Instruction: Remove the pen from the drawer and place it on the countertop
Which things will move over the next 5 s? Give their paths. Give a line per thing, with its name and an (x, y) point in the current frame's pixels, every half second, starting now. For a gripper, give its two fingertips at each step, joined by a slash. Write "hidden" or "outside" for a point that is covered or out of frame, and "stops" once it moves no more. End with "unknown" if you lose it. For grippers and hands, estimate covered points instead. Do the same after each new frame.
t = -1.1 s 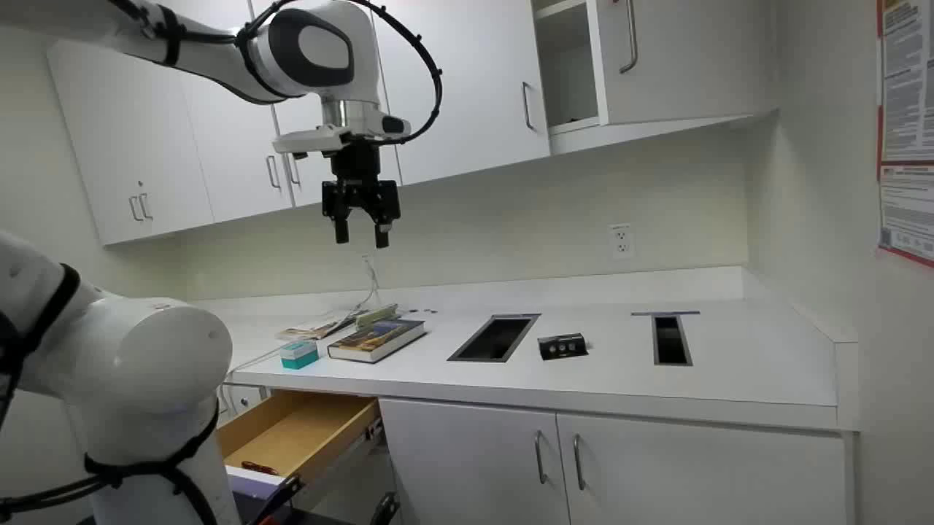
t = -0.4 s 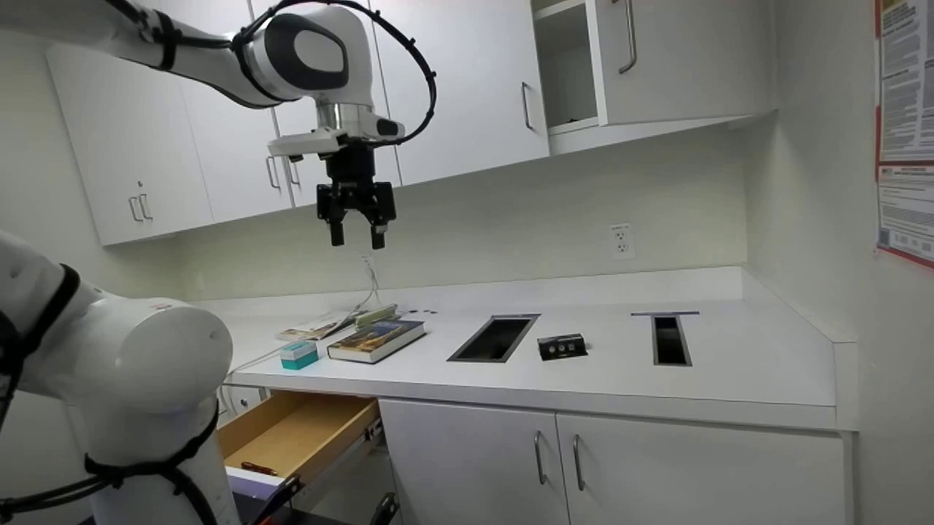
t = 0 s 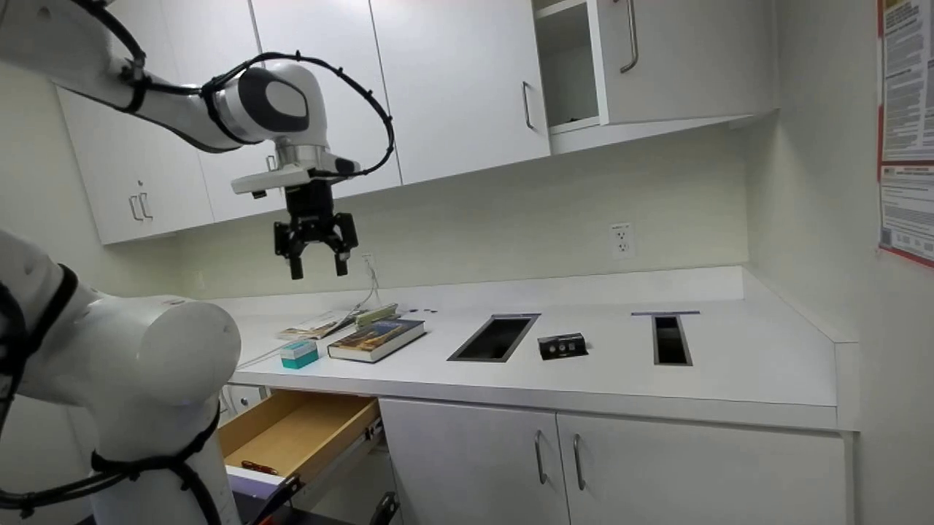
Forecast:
gripper: (343, 275)/(302, 279) (295, 326)/(247, 337) (294, 327)/(246, 338) (276, 351)/(227, 367) (251, 395)/(208, 419) (250, 407)/(209, 432) (258, 404)/(219, 428) (266, 413)/(231, 437) (271, 425)/(242, 450) (270, 442)/(241, 467) (274, 450)/(246, 476)

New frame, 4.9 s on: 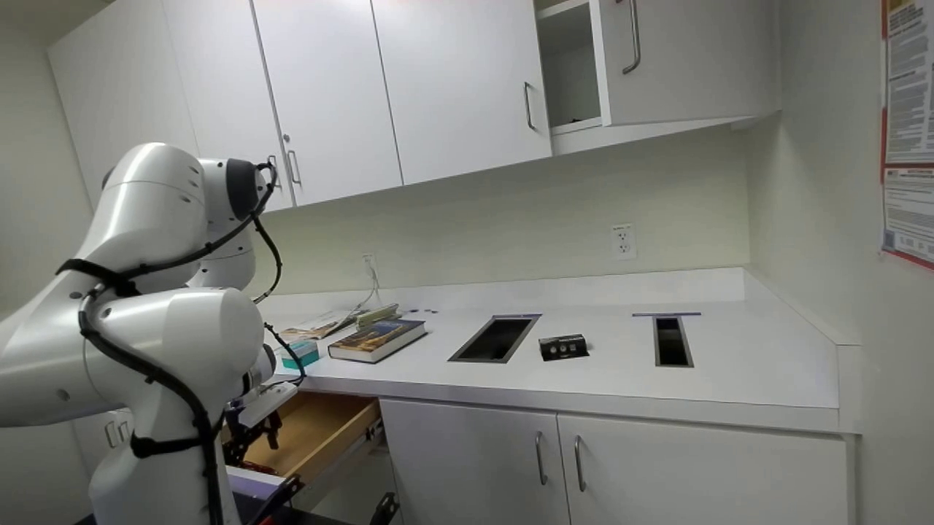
red pen: (260, 468) (260, 468) (269, 461) (264, 461) (270, 426) (279, 395) (295, 382) (340, 354) (370, 346) (386, 350) (387, 356)
gripper: (274, 448)/(246, 473) (272, 456)/(250, 476) (268, 459)/(262, 464) (269, 458)/(263, 464) (273, 427)/(267, 433) (293, 389)/(287, 395) (297, 385)/(290, 391) (351, 348)/(345, 352) (386, 333)/(381, 336) (400, 341)/(395, 343) (400, 354)/(395, 354)

